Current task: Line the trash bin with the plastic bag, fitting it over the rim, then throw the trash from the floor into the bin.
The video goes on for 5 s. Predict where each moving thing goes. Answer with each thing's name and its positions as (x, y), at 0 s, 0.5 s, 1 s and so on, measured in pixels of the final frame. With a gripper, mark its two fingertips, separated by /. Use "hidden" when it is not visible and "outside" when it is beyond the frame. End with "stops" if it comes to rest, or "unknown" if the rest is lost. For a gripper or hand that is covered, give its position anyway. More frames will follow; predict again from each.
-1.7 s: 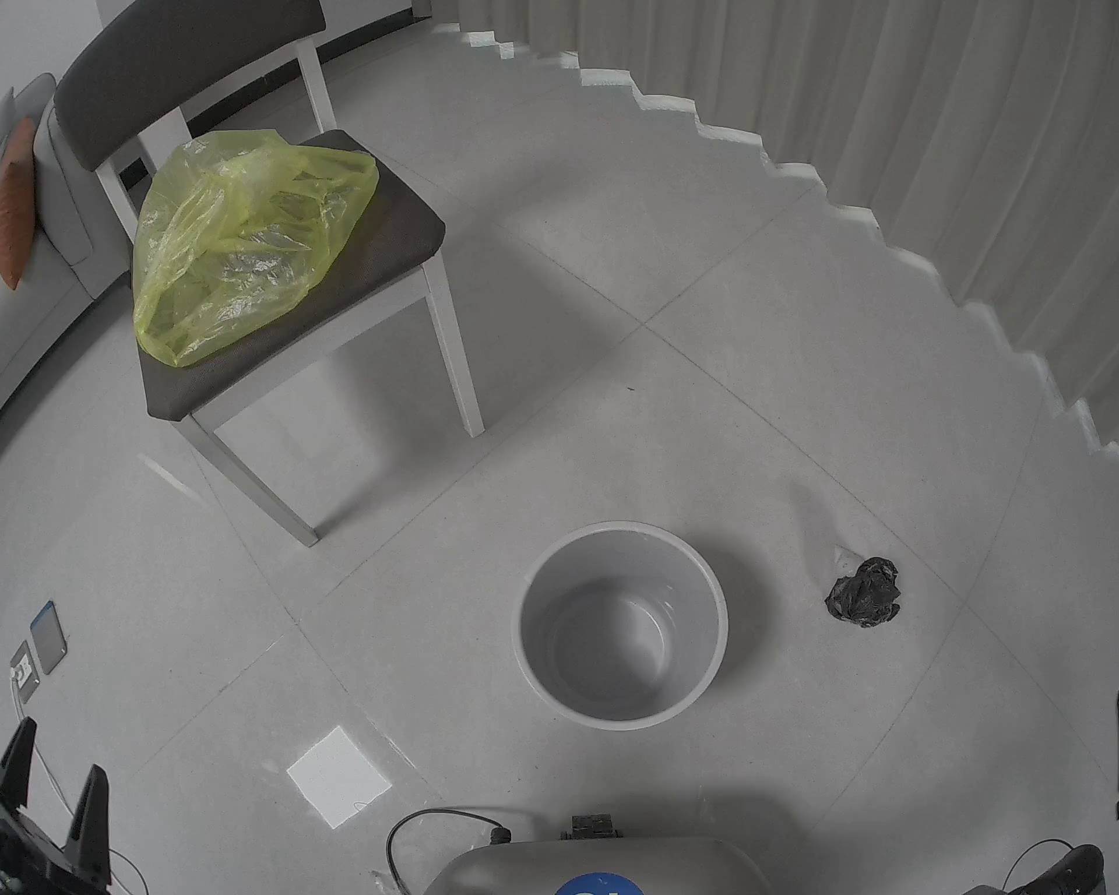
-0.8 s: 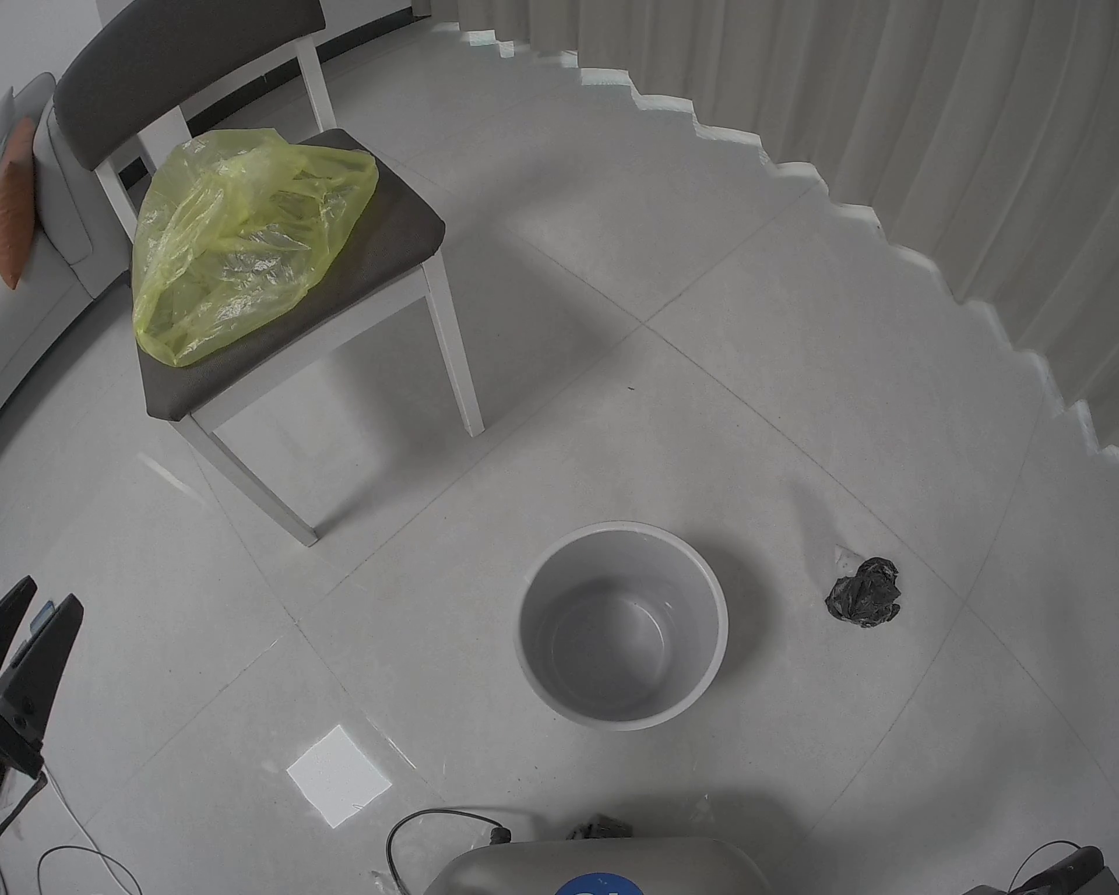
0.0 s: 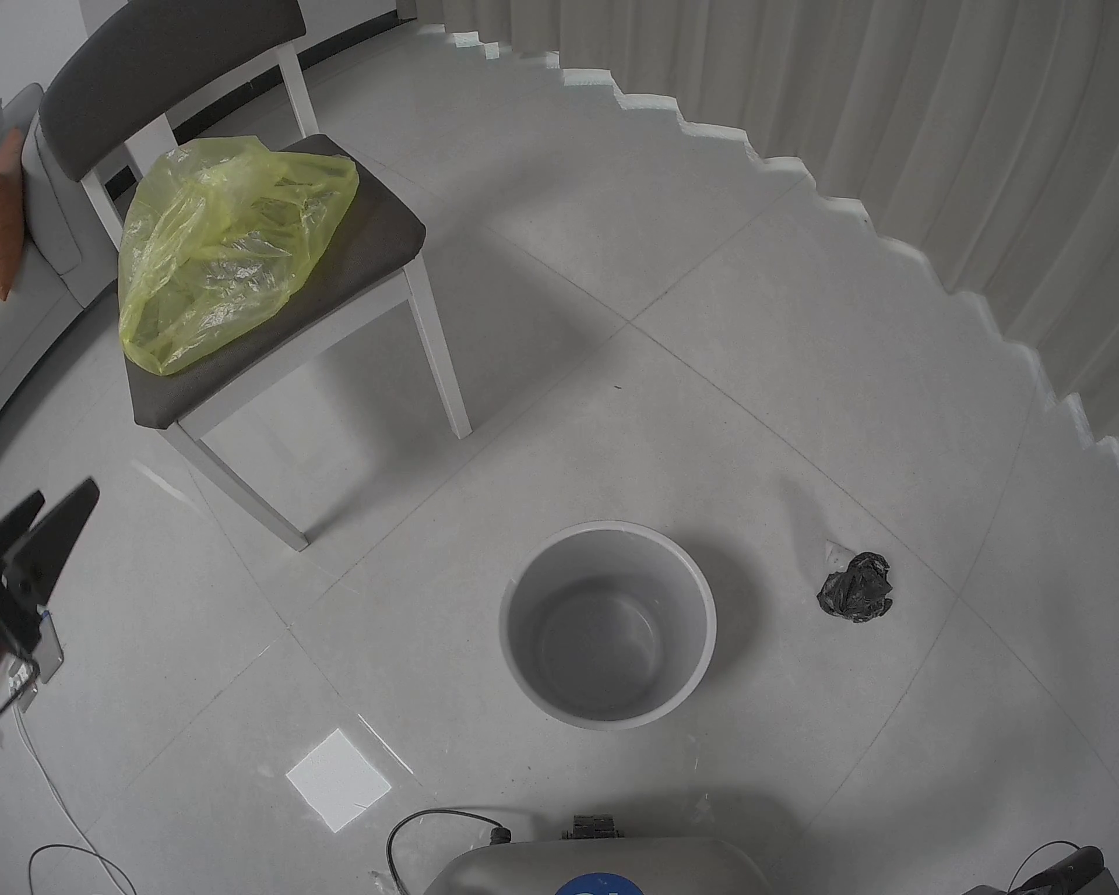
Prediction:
yellow plastic bag: (227, 246) (228, 245) (229, 245) (229, 245) (229, 245) (239, 226) (256, 194) (278, 199) (355, 252) (460, 283) (500, 309)
robot's left gripper: (42, 508)/(95, 505) (59, 316)/(131, 286) (87, 327)/(156, 304) (98, 336)/(166, 316) (105, 341)/(170, 322) (138, 326)/(152, 322) (154, 275)/(158, 274) (196, 155)/(199, 157) (256, 71)/(258, 76) (306, 248)/(306, 261) (308, 241)/(307, 256)
robot's right gripper: outside outside outside outside outside outside outside outside (1110, 264)/outside (1017, 240)/(1056, 244) (878, 209)/(932, 219)

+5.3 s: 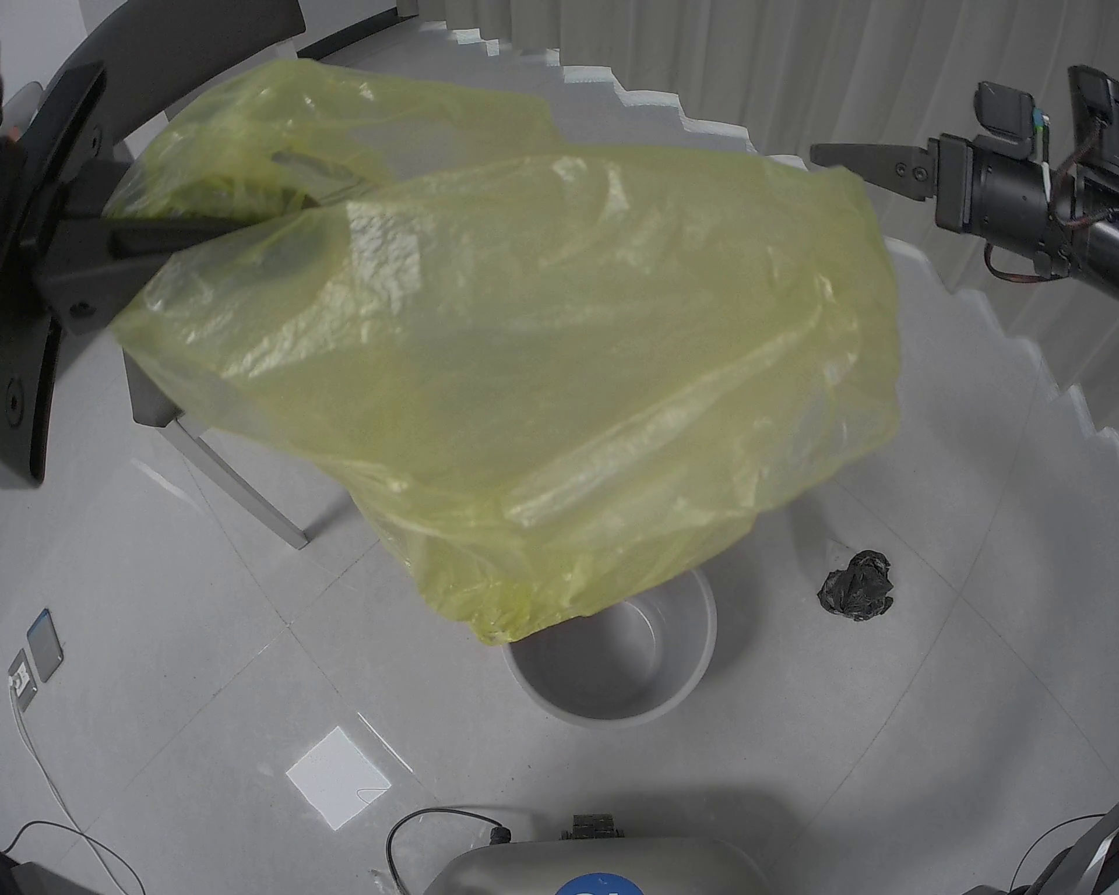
yellow plastic bag: (516, 332) (510, 376) (521, 402) (514, 378) (507, 357) (480, 367) (469, 381) (471, 392) (474, 397) (501, 389) (544, 373)
robot's left gripper: (285, 255)/(283, 272) (274, 267)/(271, 286) (261, 242)/(258, 260) (262, 196)/(260, 213) (260, 184)/(257, 200) (262, 204)/(259, 221) (273, 209)/(270, 226) (274, 201)/(272, 218) (279, 167)/(277, 182) (286, 146)/(285, 161) (302, 116)/(302, 127)
robot's right gripper: (820, 141)/(882, 158) (741, 238)/(809, 237) (814, 336)/(867, 311) (941, 406)/(963, 353) (898, 403)/(926, 346) (804, 417)/(851, 360) (714, 437)/(774, 375) (727, 557)/(783, 479) (723, 584)/(779, 500) (685, 627)/(743, 528) (744, 553)/(746, 549)

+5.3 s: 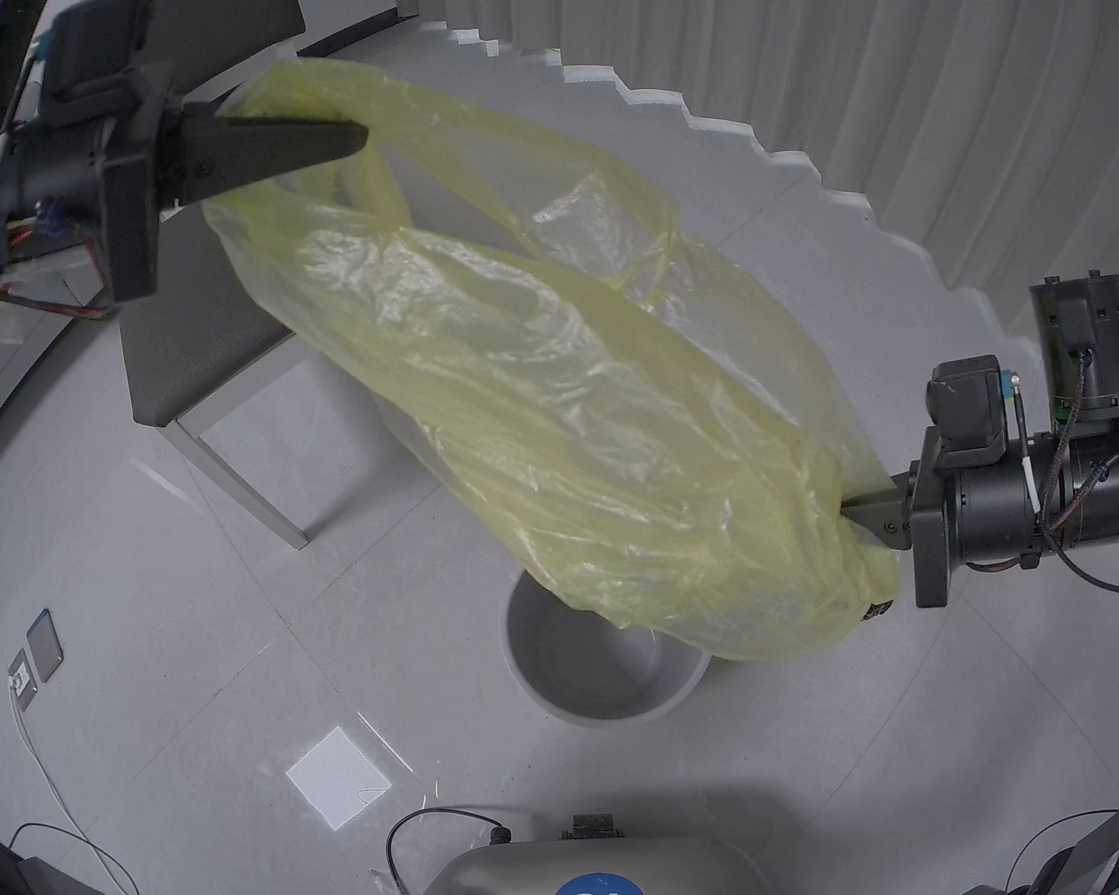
yellow plastic bag: (570, 364) (589, 451) (608, 538) (633, 601) (640, 591) (633, 586) (629, 584) (629, 596) (626, 601) (612, 605) (609, 605)
robot's left gripper: (344, 148)/(347, 153) (389, 369)/(394, 372) (415, 468)/(420, 470) (476, 553)/(481, 554) (493, 528)/(498, 529) (494, 522)/(498, 523) (492, 534)/(497, 534) (505, 538)/(509, 538) (503, 549)/(507, 549) (484, 568)/(488, 568) (487, 557)/(491, 557)
robot's right gripper: (797, 506)/(800, 502) (840, 505)/(843, 503) (813, 527)/(816, 526) (782, 563)/(785, 562) (765, 550)/(768, 549) (744, 538)/(747, 537) (720, 540)/(763, 526) (758, 533)/(810, 517) (735, 528)/(787, 502) (644, 613)/(698, 566) (591, 719)/(637, 654)

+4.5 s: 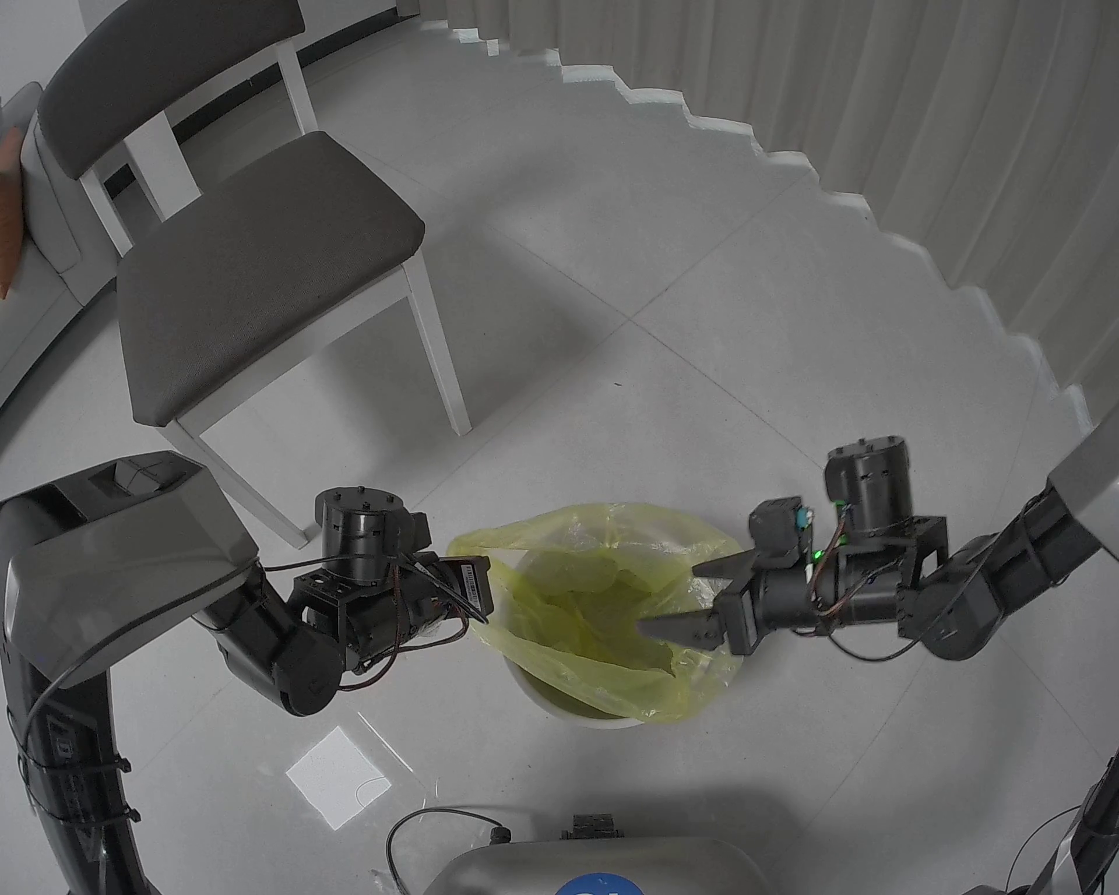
yellow plastic bag: (612, 605) (609, 605) (608, 605) (603, 611) (598, 617) stops
robot's left gripper: (484, 568)/(488, 568) (487, 557)/(491, 557) (478, 565)/(514, 565) (451, 564)/(532, 565) (441, 562)/(522, 563) (440, 559)/(522, 560) (440, 559)/(522, 559) (445, 561)/(526, 562) (449, 557)/(531, 559) (424, 558)/(506, 566) (405, 558)/(487, 566)
robot's right gripper: (644, 613)/(698, 566) (591, 719)/(637, 654) (567, 736)/(609, 668) (555, 749)/(596, 681) (564, 724)/(565, 720) (537, 756)/(538, 752) (552, 720)/(554, 717) (540, 747)/(568, 697) (560, 690)/(606, 611) (635, 619)/(681, 533) (633, 576)/(678, 500)

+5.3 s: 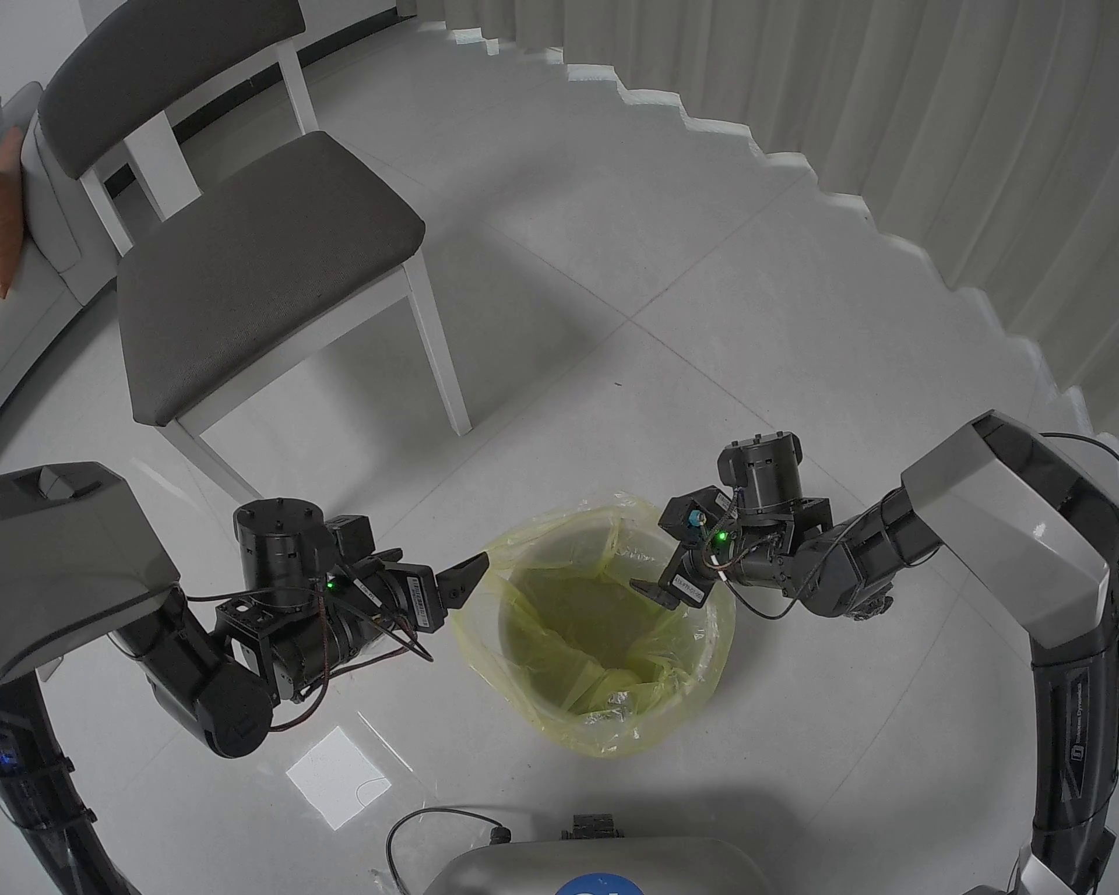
robot's left gripper: (403, 559)/(486, 568) (406, 570)/(489, 581) (405, 568)/(488, 579) (404, 573)/(488, 584) (403, 574)/(486, 585) (416, 580)/(498, 595) (418, 590)/(500, 607) (439, 583)/(462, 588) (460, 602)/(463, 603) (481, 618)/(485, 618) (441, 618)/(511, 627)
robot's right gripper: (640, 570)/(683, 498) (639, 536)/(684, 465) (653, 510)/(667, 489) (663, 481)/(665, 478) (667, 497)/(669, 494) (632, 504)/(681, 441) (648, 455)/(718, 421) (744, 429)/(809, 406) (786, 430)/(849, 409) (811, 436)/(872, 418) (830, 457)/(889, 441)

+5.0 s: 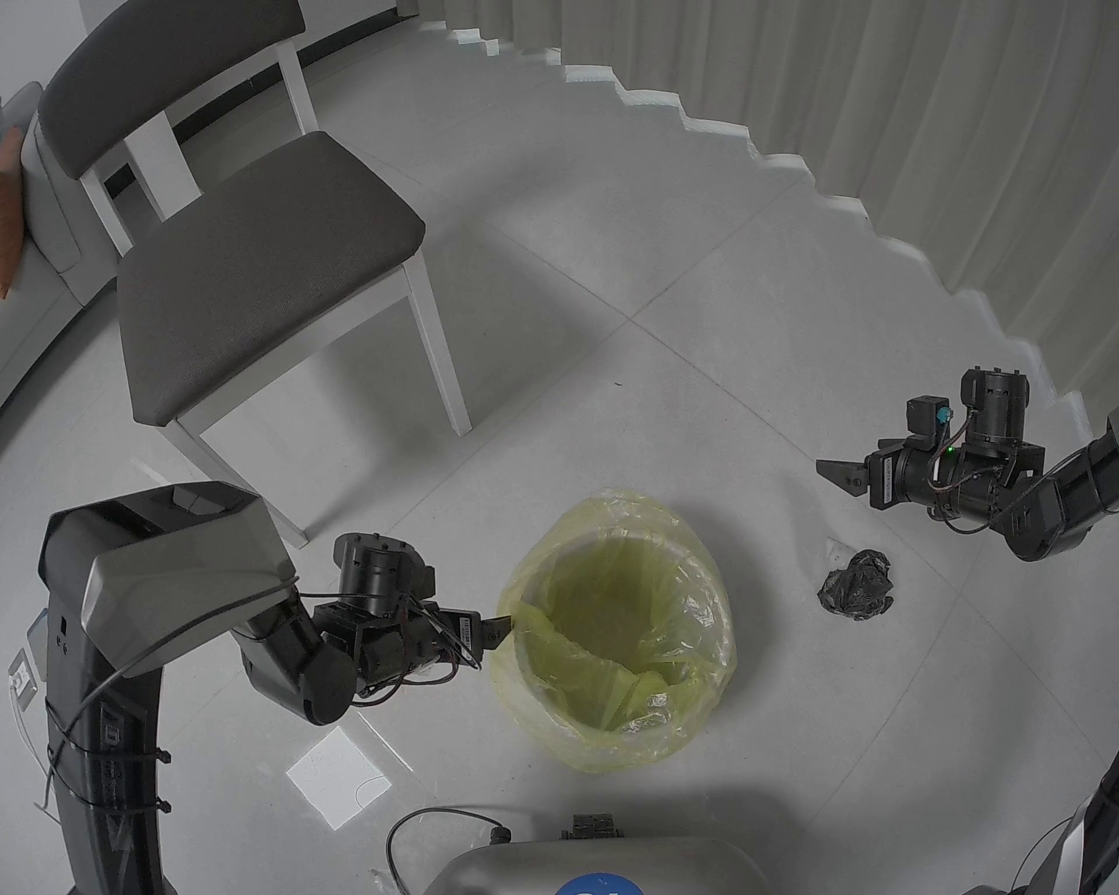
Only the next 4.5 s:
yellow plastic bag: (612, 631) (593, 635) stops
crumpled black and white trash: (855, 584) (855, 584) (855, 584) (855, 584) (854, 584) (839, 532) (768, 506) (666, 519) (626, 601) (619, 621)
robot's left gripper: (441, 618)/(511, 627) (413, 610)/(488, 619) (402, 600)/(477, 609) (394, 585)/(470, 592) (395, 574)/(472, 581) (393, 578)/(469, 585) (390, 583)/(466, 591) (380, 570)/(457, 583) (351, 554)/(428, 567) (328, 560)/(402, 570)
robot's right gripper: (830, 457)/(889, 441) (839, 518)/(895, 494) (864, 568)/(914, 543) (860, 582)/(907, 556) (875, 576)/(880, 573) (871, 534)/(874, 532) (803, 410)/(806, 407) (712, 496)/(715, 491) (659, 581)/(662, 577) (645, 599)/(647, 595)

